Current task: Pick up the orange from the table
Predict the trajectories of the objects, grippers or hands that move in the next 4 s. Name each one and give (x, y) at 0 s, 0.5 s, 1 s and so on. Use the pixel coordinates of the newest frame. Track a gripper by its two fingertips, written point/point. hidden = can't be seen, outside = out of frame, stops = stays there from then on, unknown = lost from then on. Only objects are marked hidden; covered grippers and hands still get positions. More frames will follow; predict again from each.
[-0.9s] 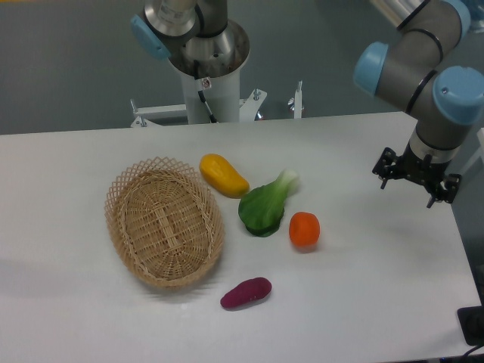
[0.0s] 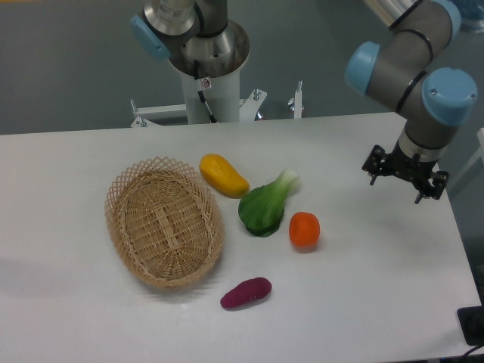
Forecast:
orange: (304, 230) (304, 230) (304, 230) (304, 230) (305, 230) (306, 230) (318, 227) (349, 222) (366, 217)
gripper: (415, 199)/(374, 182) (392, 206)/(352, 188) (365, 218)/(326, 201) (334, 223)/(297, 207) (328, 236)/(290, 225) (320, 235)/(300, 229) (329, 232)/(308, 226) (361, 228)/(339, 222) (384, 223)/(360, 215)

